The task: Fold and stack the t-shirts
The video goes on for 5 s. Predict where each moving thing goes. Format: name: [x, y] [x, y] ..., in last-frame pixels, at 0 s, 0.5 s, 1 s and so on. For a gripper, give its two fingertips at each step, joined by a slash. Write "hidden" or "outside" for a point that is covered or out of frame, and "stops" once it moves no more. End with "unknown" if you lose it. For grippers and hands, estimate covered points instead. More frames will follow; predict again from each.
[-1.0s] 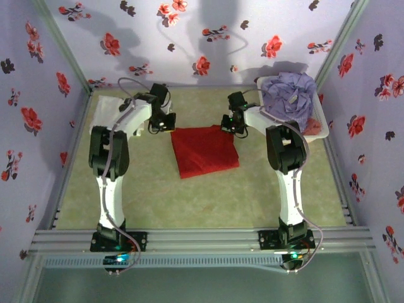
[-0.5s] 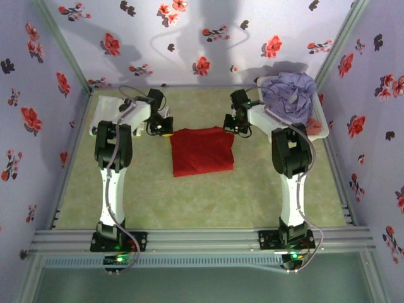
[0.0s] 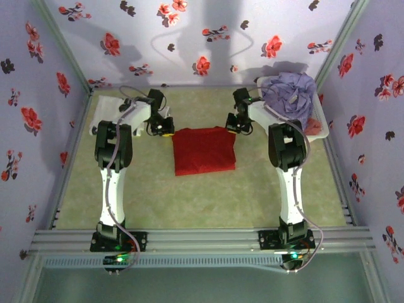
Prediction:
red t-shirt: [205, 151] [206, 151] [206, 150] [206, 150] [206, 150] [206, 150] [207, 150] [188, 136] [169, 121] [150, 106] [140, 108]
robot's left gripper: [170, 135]/[172, 134] [166, 120]/[175, 117] [181, 149]/[187, 148] [173, 147]/[185, 144] [172, 150]/[188, 147] [175, 153]/[190, 150] [182, 153]/[191, 152] [181, 142]/[182, 143] [157, 125]/[158, 126] [137, 94]/[138, 94] [127, 98]/[127, 98]
robot's right gripper: [231, 131]/[232, 131] [235, 125]/[242, 128] [228, 142]/[230, 142] [231, 138]/[239, 141] [230, 143]/[240, 147] [227, 140]/[238, 145] [232, 138]/[243, 143] [239, 138]/[250, 143] [243, 145]/[254, 151] [244, 148]/[256, 153] [245, 150]/[257, 155]

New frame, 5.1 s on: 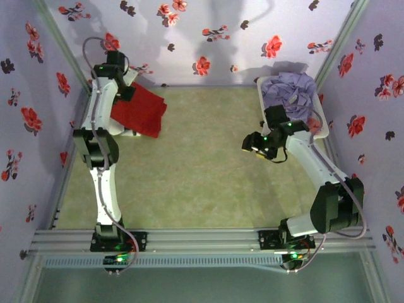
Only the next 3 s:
red t-shirt: [138, 108] [128, 108] [122, 107] [125, 113] stops
robot's left gripper: [124, 97]/[124, 97] [111, 97]/[112, 97] [100, 95]/[101, 96] [96, 104]/[111, 107] [85, 102]/[110, 102] [101, 141]/[123, 135] [98, 153]/[120, 147]
robot's right gripper: [245, 149]/[257, 154] [245, 148]/[257, 154] [245, 149]/[257, 154] [245, 149]/[258, 154] [247, 141]/[268, 148] [272, 146]/[296, 151] [289, 142]/[311, 150]

